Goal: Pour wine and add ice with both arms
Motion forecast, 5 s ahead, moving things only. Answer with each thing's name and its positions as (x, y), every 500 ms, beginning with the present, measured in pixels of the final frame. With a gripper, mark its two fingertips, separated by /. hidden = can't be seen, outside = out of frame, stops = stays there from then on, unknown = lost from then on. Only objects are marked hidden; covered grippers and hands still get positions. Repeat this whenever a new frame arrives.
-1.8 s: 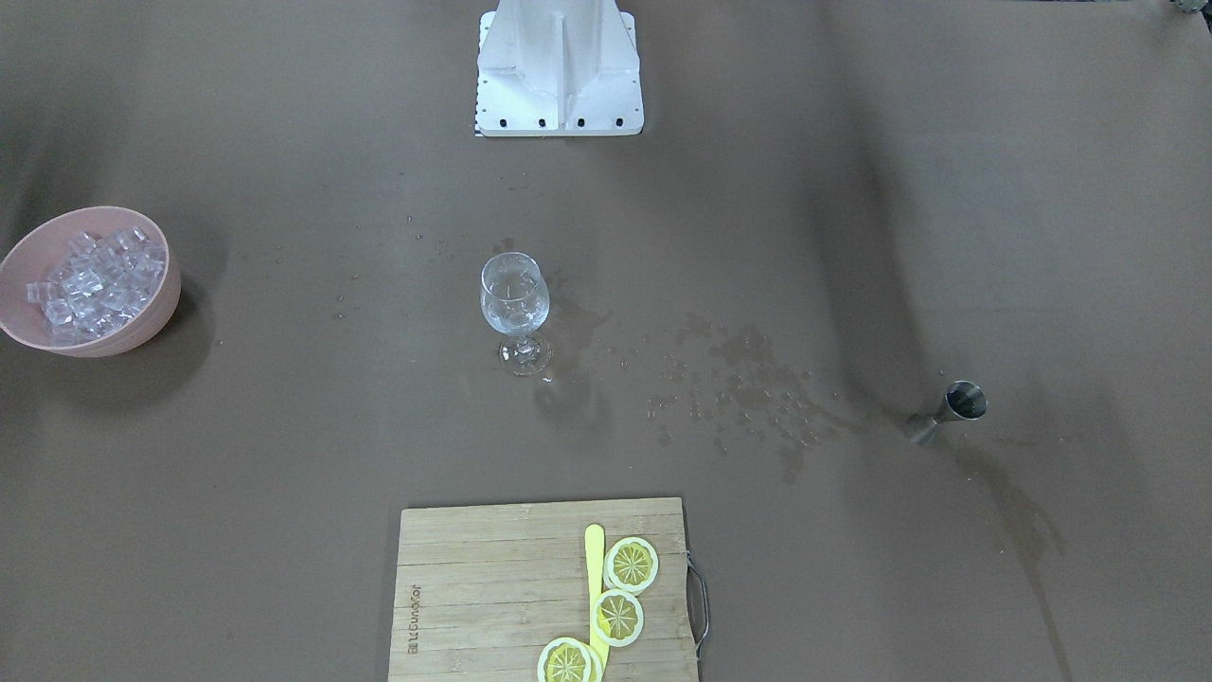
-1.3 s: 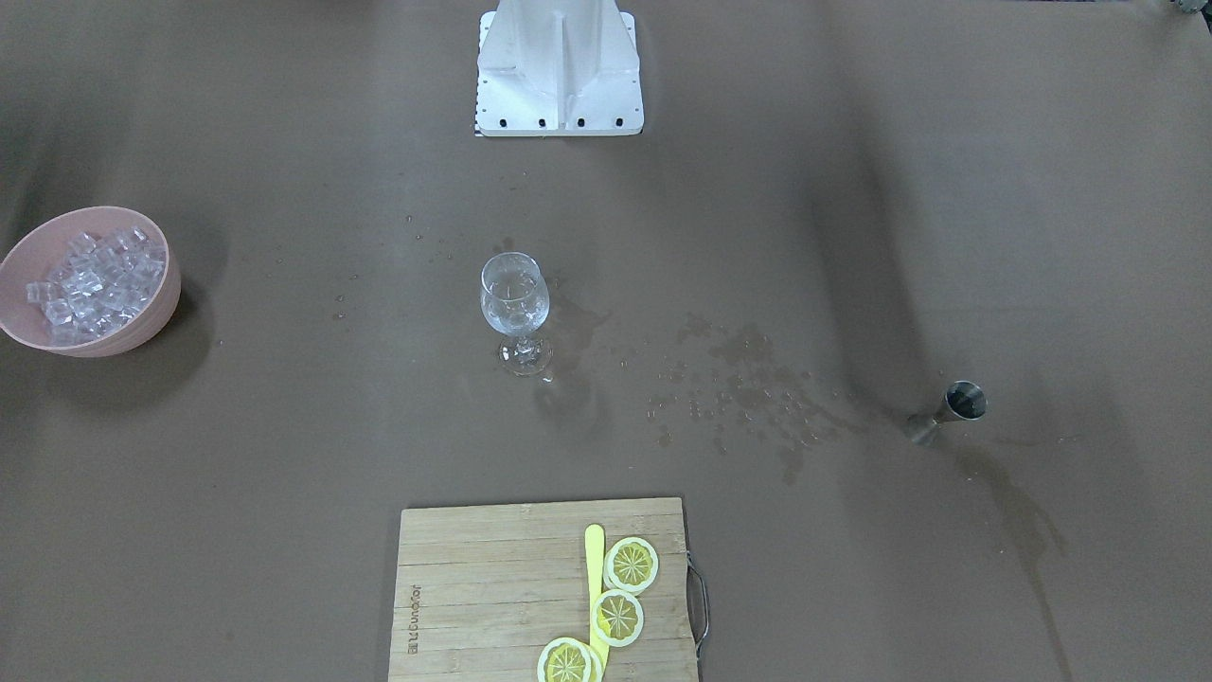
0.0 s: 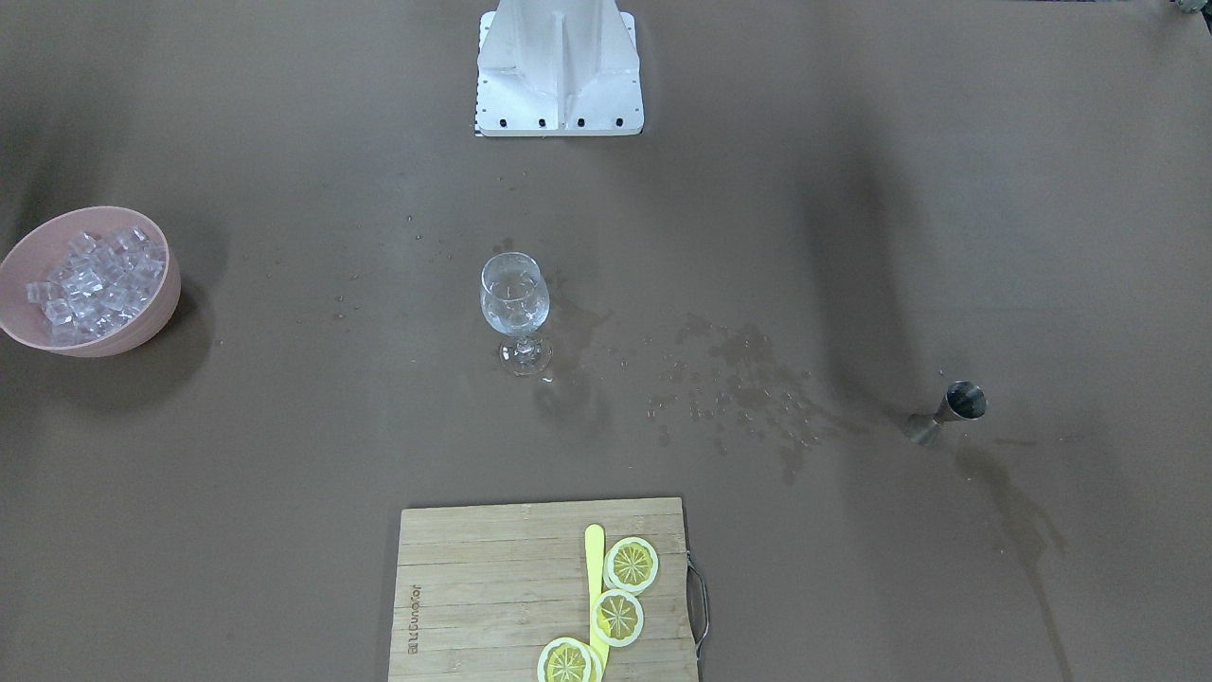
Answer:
robot's left gripper: outside outside outside outside/(1139, 261) (1045, 281)/(977, 288) (980, 316)/(913, 329) (965, 348)/(902, 367) (951, 376)/(890, 398) (956, 387)/(894, 411) (968, 392)/(907, 417) (968, 406)/(908, 432)

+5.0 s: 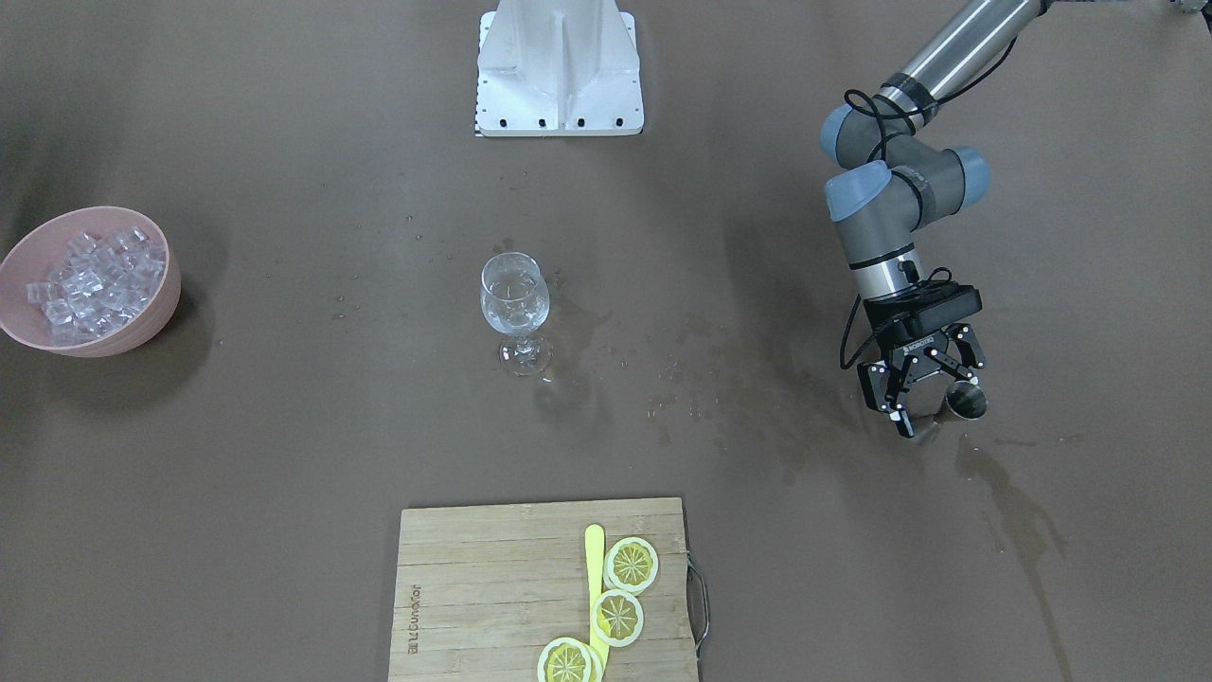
steel jigger: (947, 411) (947, 412) (945, 411) (920, 368) (895, 326) (805, 277) (702, 227) (622, 192) (588, 190) (555, 187) (528, 187)
robot's left gripper: (968, 407)/(908, 433) (971, 418)/(920, 441) (956, 432)/(940, 439) (954, 421)/(939, 427) (902, 357)/(883, 363) (764, 300)/(745, 303) (668, 250)/(649, 249) (604, 214)/(585, 212) (558, 207)/(539, 205) (551, 202)/(533, 199) (550, 213)/(532, 209)

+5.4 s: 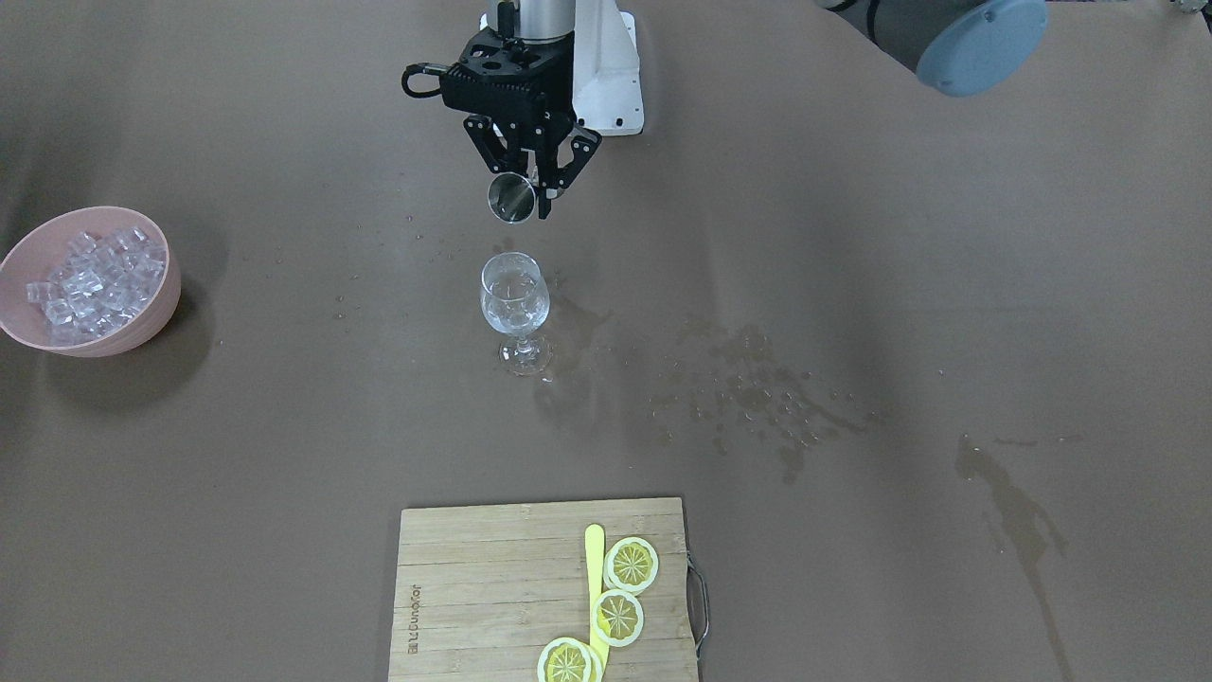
steel jigger: (519, 193) (524, 203) (528, 203) (536, 196) (545, 192) (554, 189) (563, 187) (594, 200) (639, 223) (717, 257) (813, 297)
robot's left gripper: (544, 217)/(527, 213) (552, 230)/(535, 226) (560, 224)/(544, 220) (571, 212)/(555, 208) (573, 205)/(558, 202) (591, 206)/(577, 202) (597, 204)/(584, 200) (588, 204)/(573, 201) (661, 246)/(641, 244) (747, 295)/(727, 297) (843, 335)/(824, 341)

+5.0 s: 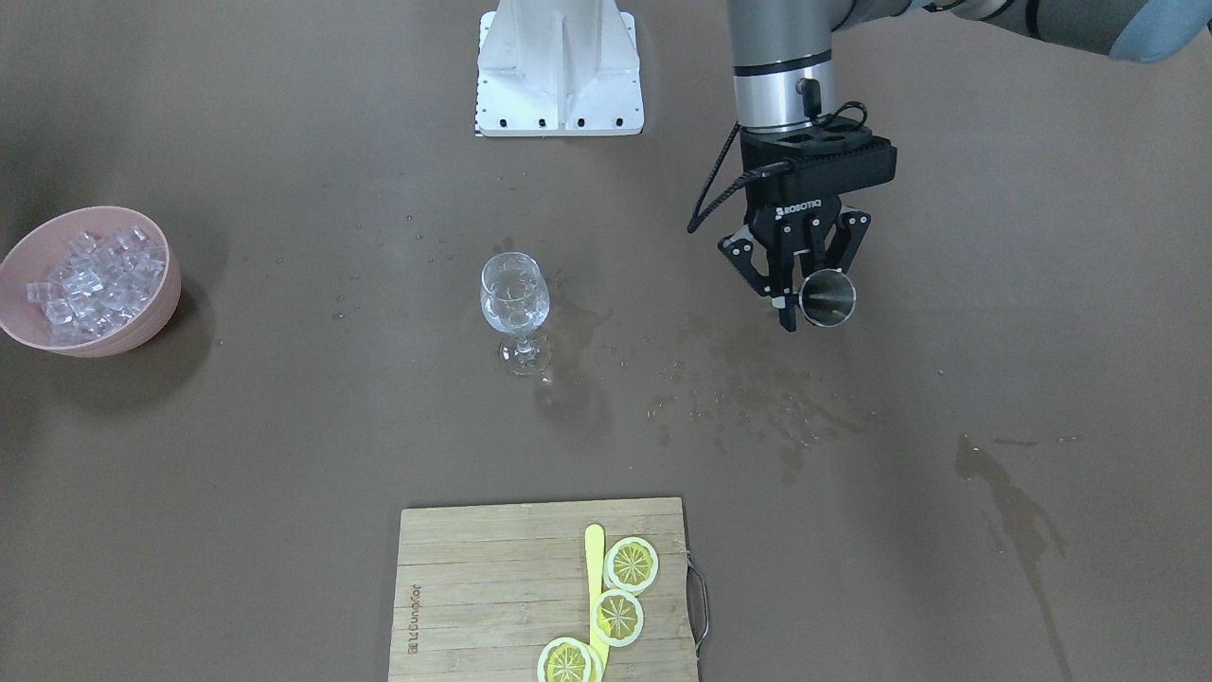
steel jigger: (814, 297) (827, 314) (839, 330) (851, 346) (847, 354) stops
robot's left gripper: (845, 336)/(826, 342) (878, 358)/(862, 365) (852, 361)/(839, 367) (859, 368)/(846, 375) (862, 374)/(848, 382) (867, 370)/(841, 385) (877, 350)/(826, 376) (895, 309)/(831, 335) (939, 285)/(863, 307) (1055, 325)/(965, 341) (1148, 362)/(1050, 372)
robot's right gripper: outside outside outside outside outside outside outside outside outside outside (49, 242)/outside

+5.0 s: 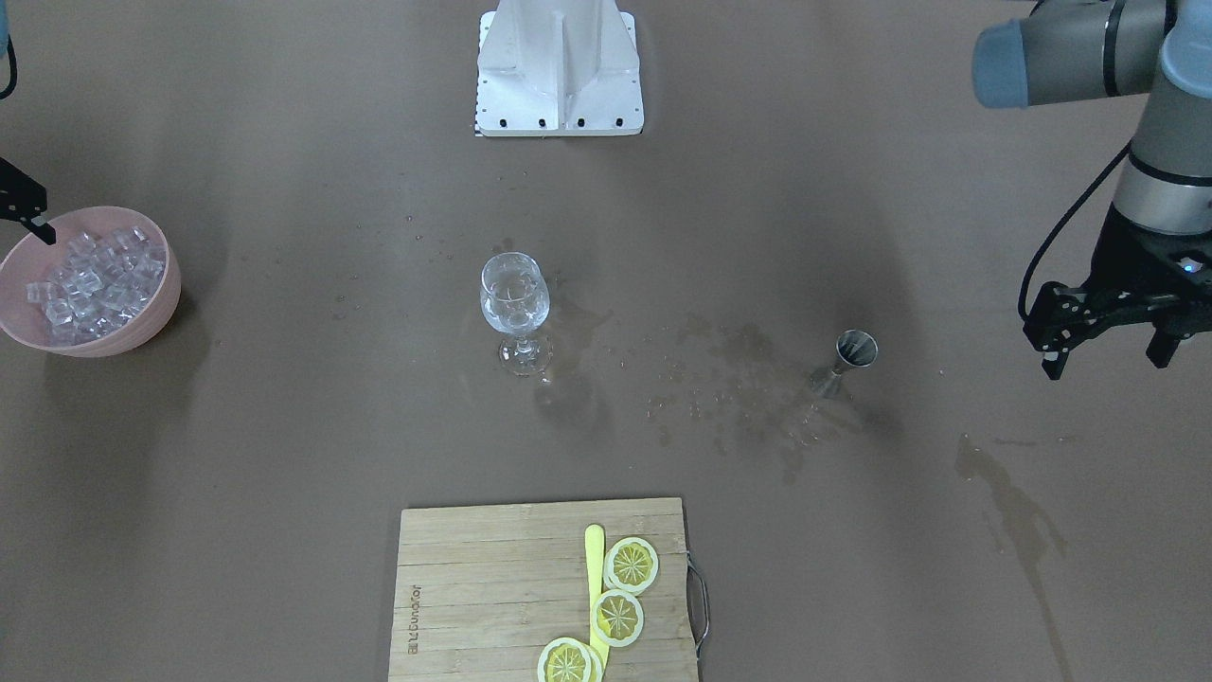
clear ice cube: (87, 280) (87, 280) (87, 280) (88, 280) (88, 280) (89, 280) (138, 276) (206, 270) (324, 257) (441, 246) (467, 250)
robot's left gripper: (1148, 363)/(1051, 373) (1146, 365)/(1053, 377) (1130, 357)/(1041, 369) (1129, 358)/(1039, 370) (1129, 359)/(1039, 371) (1129, 358)/(1038, 369) (1164, 355)/(1071, 369) outside/(1161, 346) outside/(1188, 330) outside/(1210, 335) outside
robot's right gripper: (50, 242)/outside (95, 245)/(15, 273) (120, 257)/(45, 287) (127, 266)/(63, 293) (120, 270)/(71, 290) (108, 279)/(87, 287) (100, 276)/(77, 285) (170, 276)/(149, 285) (343, 258)/(322, 263) (479, 251)/(459, 255) (514, 253)/(493, 257)

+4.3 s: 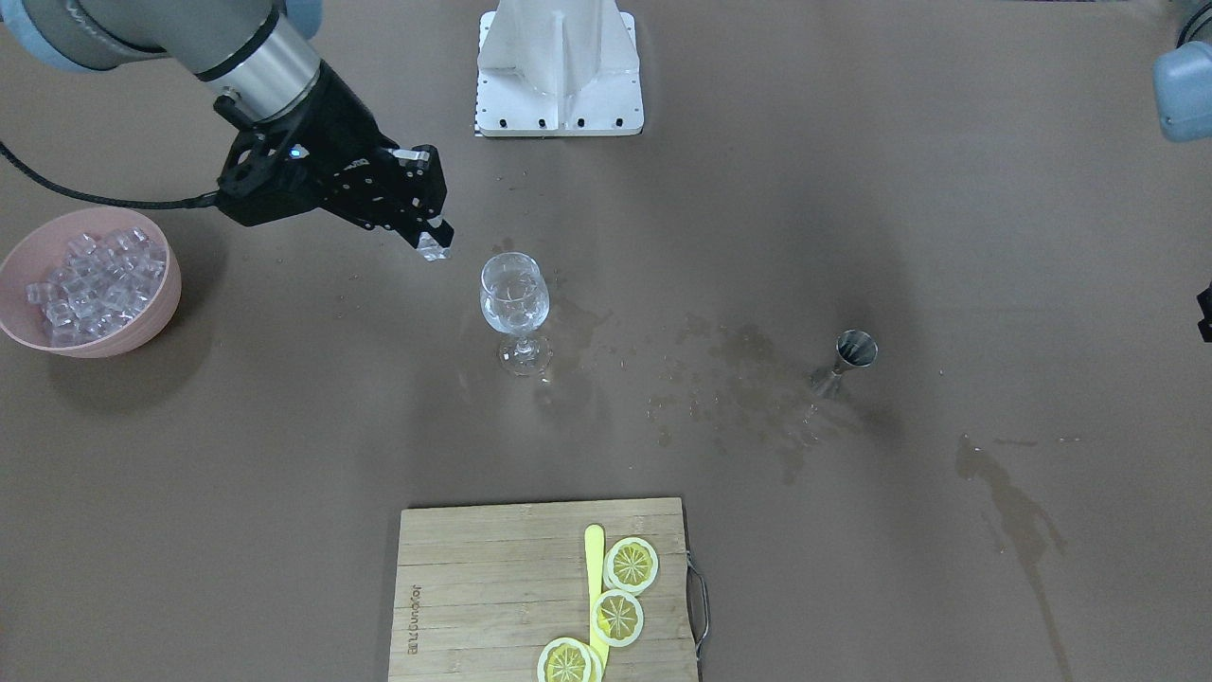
clear ice cube: (432, 244) (458, 248) (484, 253) (505, 260) (509, 282) (513, 303) stops
robot's left gripper: outside/(1205, 333) outside outside outside outside outside outside outside outside outside outside
robot's right gripper: (442, 249)/(422, 253) (507, 254)/(486, 257) (519, 256)/(499, 260) (522, 260)/(500, 264) (520, 256)/(456, 267) (354, 244)/(266, 256) (119, 246)/(23, 263) outside outside outside outside

